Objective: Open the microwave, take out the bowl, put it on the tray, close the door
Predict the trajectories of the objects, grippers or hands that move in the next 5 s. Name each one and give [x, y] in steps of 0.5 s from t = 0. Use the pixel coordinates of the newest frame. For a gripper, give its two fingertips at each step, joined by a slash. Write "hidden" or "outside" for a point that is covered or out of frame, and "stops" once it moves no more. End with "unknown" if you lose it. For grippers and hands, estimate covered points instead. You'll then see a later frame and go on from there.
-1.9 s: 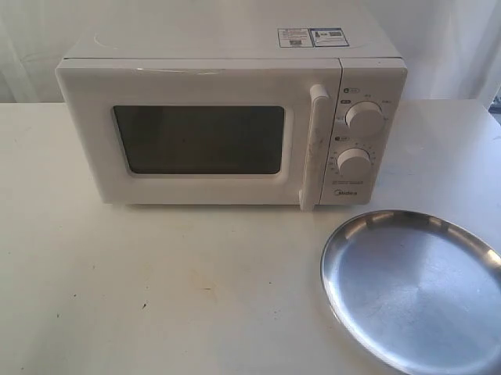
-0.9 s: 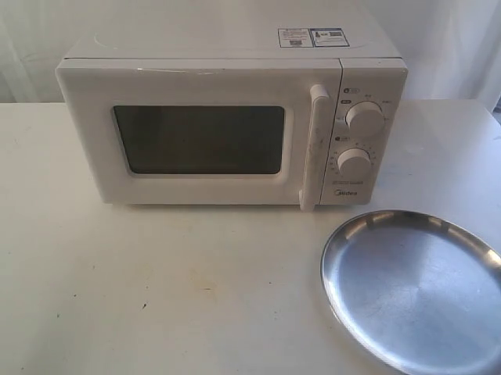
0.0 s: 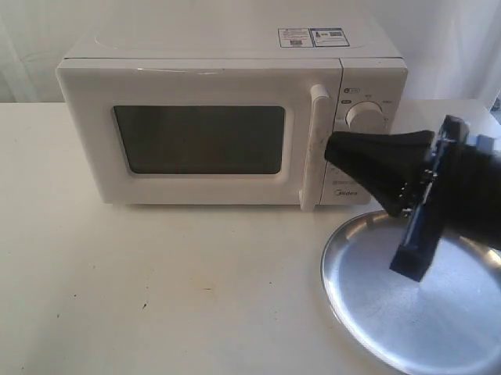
white microwave door: [205, 131] [205, 131] [205, 131] [205, 131] [205, 131] [205, 131] [205, 131] [184, 145] [130, 181] [76, 216] [55, 230]
black robot gripper: [326, 152]/[331, 138] [332, 156]/[336, 147] [331, 153]/[342, 141] [320, 150]/[338, 133] [304, 152]/[328, 133] [302, 158]/[325, 146] [306, 160]/[324, 147] [303, 159]/[320, 147] [298, 158]/[310, 146] [293, 156]/[299, 146] [239, 138]/[246, 132]

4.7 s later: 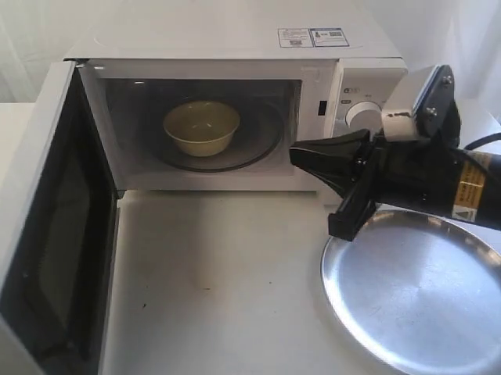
cream bowl: [201, 128] [201, 128] [201, 128] [201, 128] [207, 121] [229, 158] [390, 232] [447, 272] [442, 280] stops
black robot gripper: [291, 155]/[295, 146] [224, 141]/[235, 129] [198, 143]/[217, 122] [188, 137]/[213, 117] [193, 127]/[200, 120] [206, 159]/[213, 152] [359, 233]/[366, 227] [406, 277]/[424, 265] [310, 249]/[337, 230] [165, 187]/[194, 164] [20, 125]/[51, 98]

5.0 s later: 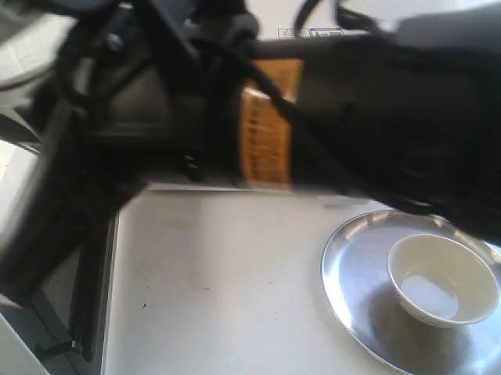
white microwave door: [55, 230] [55, 230] [55, 230] [67, 232] [163, 194] [205, 131] stops
black robot gripper: [20, 125]/[51, 98] [8, 133]/[35, 109] [20, 187]/[43, 168] [33, 201]/[56, 181] [113, 150]/[132, 134] [254, 78]/[270, 69] outside [373, 127]/[379, 113] outside outside outside

